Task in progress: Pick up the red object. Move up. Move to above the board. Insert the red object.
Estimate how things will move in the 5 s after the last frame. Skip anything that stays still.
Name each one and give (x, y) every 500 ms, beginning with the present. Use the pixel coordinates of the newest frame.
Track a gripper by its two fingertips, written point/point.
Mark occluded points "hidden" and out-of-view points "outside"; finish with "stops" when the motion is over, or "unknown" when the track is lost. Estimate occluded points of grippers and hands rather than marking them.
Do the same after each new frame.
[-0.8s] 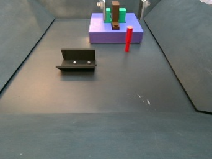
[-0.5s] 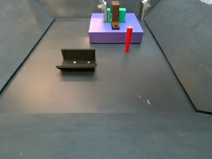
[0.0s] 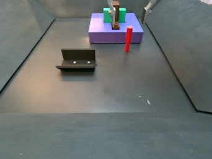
red peg: (129, 39) (129, 39) (129, 39) (129, 39) (129, 39) (129, 39) (130, 38) (132, 38) (134, 38) (135, 29) (140, 5)
gripper: (114, 22)/(141, 23) (116, 23)/(140, 23) (116, 30)/(137, 30) (119, 36)/(140, 35) (121, 37)/(142, 36) (121, 37)/(142, 36) (128, 36)/(137, 36) (129, 36)/(138, 35) (129, 36)/(138, 35) (129, 28)/(138, 27) outside

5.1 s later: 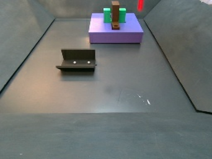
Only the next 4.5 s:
red peg: (141, 0) hidden hidden hidden hidden (111, 0) (113, 6) (115, 11) (114, 16) (114, 21)
gripper: outside outside outside outside outside outside (109, 7)/(117, 8) (111, 10)/(119, 11) (110, 13)/(117, 15) (109, 22)/(116, 23)

